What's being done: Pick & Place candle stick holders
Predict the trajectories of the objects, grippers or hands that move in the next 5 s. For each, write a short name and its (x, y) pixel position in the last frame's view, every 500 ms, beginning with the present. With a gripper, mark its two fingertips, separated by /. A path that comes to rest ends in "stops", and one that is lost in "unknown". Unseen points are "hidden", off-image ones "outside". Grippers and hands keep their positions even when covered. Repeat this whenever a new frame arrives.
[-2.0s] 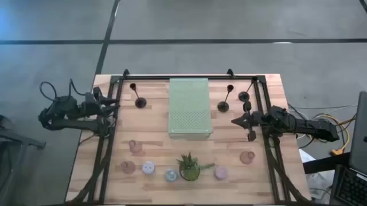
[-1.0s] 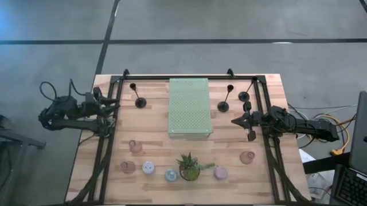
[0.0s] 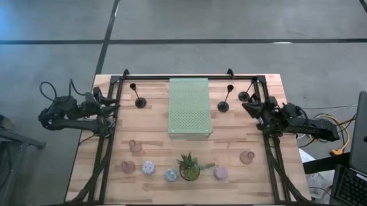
black candlestick holder: (225, 100) (225, 100) (225, 100) (225, 100) (225, 100) (222, 84) (208, 79) (194, 74) (189, 75) stops
robot's right gripper: (243, 103)/(243, 103) (236, 106)/(236, 105) (231, 99)/(234, 95) (227, 98)/(230, 95) (225, 92)/(228, 90) (226, 78)/(226, 78) (204, 70)/(204, 69) (191, 64)/(191, 64) (187, 66)/(187, 66) stops

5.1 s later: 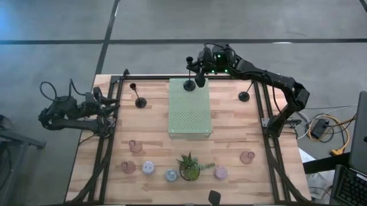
robot's right gripper: (188, 66)/(188, 66) (188, 69)/(190, 64) (208, 75)/(210, 68) (242, 88)/(246, 85) (248, 95)/(253, 95) (244, 93)/(249, 93) (245, 90)/(250, 90) (247, 87)/(247, 87) (248, 86)/(248, 86) (243, 90)/(246, 89) (242, 85)/(250, 84)

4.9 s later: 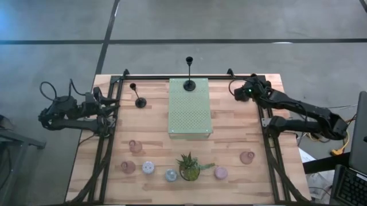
black candlestick holder: (247, 89) (247, 89) (246, 79) (238, 67) (228, 68) (216, 71) (206, 75) (202, 79) (202, 80) stops
robot's right gripper: (242, 85)/(250, 84) (244, 85)/(249, 84) (243, 72)/(243, 72) (239, 57)/(239, 57) (225, 60)/(225, 60) (210, 66)/(210, 66) (204, 69)/(204, 69) (199, 74)/(199, 74) (198, 75)/(198, 75) (197, 77)/(197, 77) (197, 78)/(198, 76)

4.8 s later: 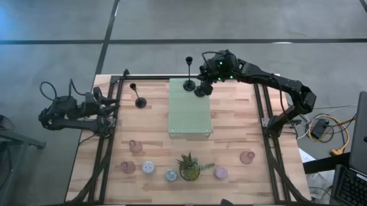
robot's left gripper: (122, 101)/(123, 106) (122, 101)/(123, 106) (122, 101)/(123, 106) (122, 101)/(123, 106) (122, 101)/(123, 106) (122, 101)/(123, 106) (122, 101)/(123, 106) (122, 102)/(123, 107) (122, 102)/(123, 107) (124, 98)/(126, 101) (130, 95)/(134, 98)
robot's right gripper: (197, 77)/(197, 77) (198, 80)/(200, 75) (211, 84)/(214, 78) (229, 97)/(229, 94) (253, 98)/(253, 97) (271, 100)/(271, 100) (268, 103)/(268, 103) stops

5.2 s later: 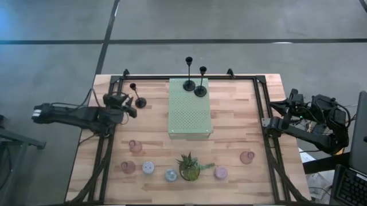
black candlestick holder: (138, 96) (138, 96) (138, 96) (140, 97) (147, 91) (159, 82) (172, 81) (176, 81) stops
robot's left gripper: (130, 95)/(134, 98) (132, 96)/(136, 98) (134, 91)/(138, 93) (138, 91)/(139, 91) (147, 84)/(147, 84) (163, 78)/(164, 78) (175, 75)/(175, 75) (180, 76)/(180, 76) stops

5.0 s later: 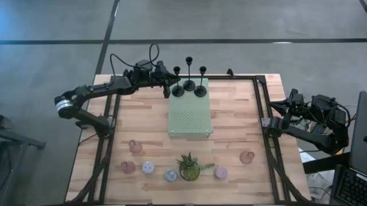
robot's left gripper: (180, 76)/(180, 78) (174, 75)/(176, 81) (149, 90)/(150, 94) (136, 111)/(137, 113) (143, 120)/(143, 122) (147, 128)/(148, 130) (136, 145)/(137, 146) (129, 139)/(130, 140) (132, 144)/(133, 145) (133, 143)/(136, 146) (132, 146)/(135, 151)

